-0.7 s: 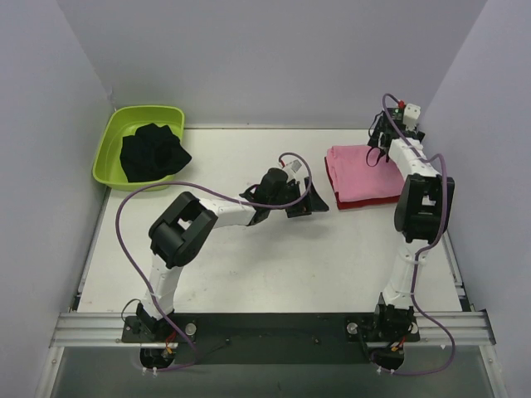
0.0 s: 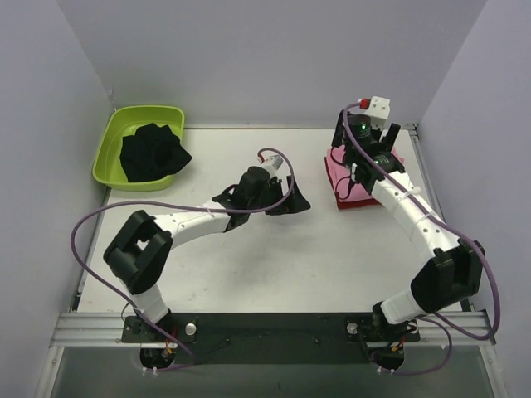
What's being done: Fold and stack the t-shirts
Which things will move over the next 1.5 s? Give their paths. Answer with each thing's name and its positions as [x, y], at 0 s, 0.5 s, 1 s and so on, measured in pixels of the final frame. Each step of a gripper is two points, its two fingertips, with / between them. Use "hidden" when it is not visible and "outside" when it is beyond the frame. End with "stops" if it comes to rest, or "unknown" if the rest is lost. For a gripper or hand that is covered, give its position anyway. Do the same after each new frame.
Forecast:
left gripper: [310, 206]/[294, 211] [269, 220]/[239, 218] [245, 236]/[211, 229] [244, 240]/[211, 234]
right gripper: [336, 141]/[390, 146] [311, 211]/[364, 210] [304, 230]/[358, 228] [291, 240]/[345, 232]

